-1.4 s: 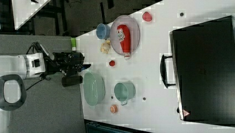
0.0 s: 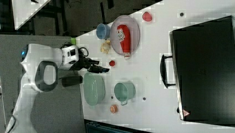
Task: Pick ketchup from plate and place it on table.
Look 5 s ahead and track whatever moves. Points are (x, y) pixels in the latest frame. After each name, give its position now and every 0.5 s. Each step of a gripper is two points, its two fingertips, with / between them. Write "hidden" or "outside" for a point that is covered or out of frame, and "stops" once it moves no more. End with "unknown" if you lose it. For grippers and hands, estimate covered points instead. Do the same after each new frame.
red ketchup bottle: (124, 40) (124, 40) (124, 40) (124, 39) (124, 39) (123, 38) (122, 37) (116, 42) (111, 48) (105, 53) (116, 61)
robot gripper: (109, 70)/(99, 62) (114, 58)/(106, 57) (121, 51)/(114, 50) (128, 46)/(122, 45) (131, 43)/(125, 43) (129, 42)/(125, 42) (128, 42)/(123, 42) (121, 48)/(116, 48) (115, 56)/(108, 54) (108, 63)/(101, 61) (117, 70)/(109, 66)

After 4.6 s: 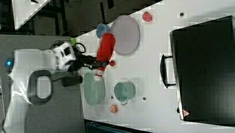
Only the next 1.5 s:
red ketchup bottle: (105, 54) (117, 62) (130, 71) (142, 79)
robot gripper: (107, 64)/(100, 61) (118, 71)/(110, 67) (130, 78)/(121, 72) (141, 85)/(131, 78)

